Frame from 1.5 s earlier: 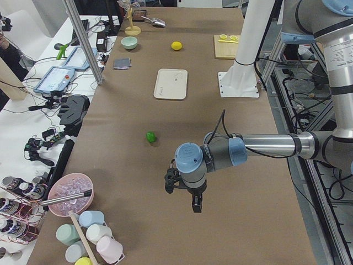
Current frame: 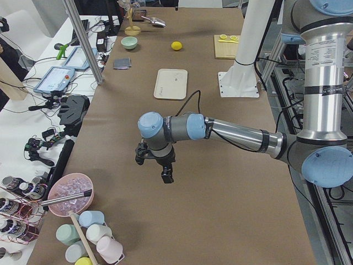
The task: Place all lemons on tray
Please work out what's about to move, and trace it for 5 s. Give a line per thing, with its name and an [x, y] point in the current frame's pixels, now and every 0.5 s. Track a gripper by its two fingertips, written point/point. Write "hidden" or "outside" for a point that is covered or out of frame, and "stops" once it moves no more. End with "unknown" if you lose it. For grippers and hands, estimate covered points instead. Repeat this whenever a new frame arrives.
green lime: hidden hidden [151, 136] [151, 136] [151, 136] [151, 136] [150, 135] [150, 133] [151, 129] [152, 122] [152, 109]
left gripper: [169, 183]/[168, 179] [163, 167]/[162, 162] [157, 151]/[156, 145] [152, 143]/[152, 136] [148, 140]/[150, 133] [150, 140]/[151, 133] [150, 139]/[152, 133] [150, 138]/[151, 131] [150, 134]/[152, 128] [152, 127]/[153, 121] [153, 114]/[152, 108]
right gripper: [176, 10]/[176, 8] [176, 20]/[176, 17] [176, 29]/[175, 26] [175, 37]/[174, 33] [173, 42]/[173, 38] [174, 45]/[174, 41] [174, 47]/[174, 43] [175, 49]/[175, 44] [176, 50]/[176, 44] [176, 49]/[176, 43] [173, 53]/[172, 47]

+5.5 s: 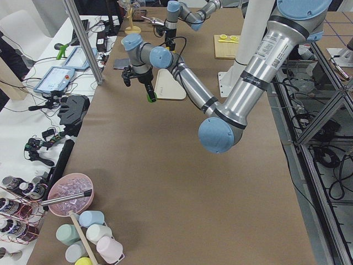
green lime: [152, 97] [155, 91] [158, 87] [160, 85] [162, 84] [165, 82] [168, 80] [170, 81] [170, 86] stops
left gripper: [153, 102]/[152, 96] [158, 95]/[155, 90] [162, 90]/[158, 86] [163, 89]/[159, 84] [165, 87]/[160, 82] [169, 85]/[163, 80] [173, 83]/[166, 79] [175, 82]/[167, 78] [174, 83]/[166, 79] [165, 102]/[161, 96] [164, 126]/[163, 120]
right gripper: [169, 56]/[169, 51] [170, 63]/[169, 57] [170, 68]/[170, 62] [170, 70]/[170, 64] [169, 70]/[169, 64] [168, 58]/[168, 53] [167, 46]/[167, 42] [169, 37]/[169, 34] [176, 31]/[176, 28] [176, 20]/[176, 17] [177, 14]/[177, 12]

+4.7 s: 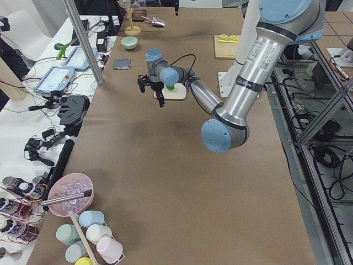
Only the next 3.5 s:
left gripper: [162, 107]/[160, 102] [165, 134]/[164, 128] [169, 160]/[168, 155] [172, 187]/[172, 181] [179, 194]/[179, 189] [184, 199]/[184, 194] [184, 201]/[184, 195] [185, 203]/[185, 197]
right gripper: [176, 16]/[176, 13] [178, 13]/[178, 11] [179, 11]/[179, 8] [180, 8]/[180, 6] [181, 8]/[181, 5] stops

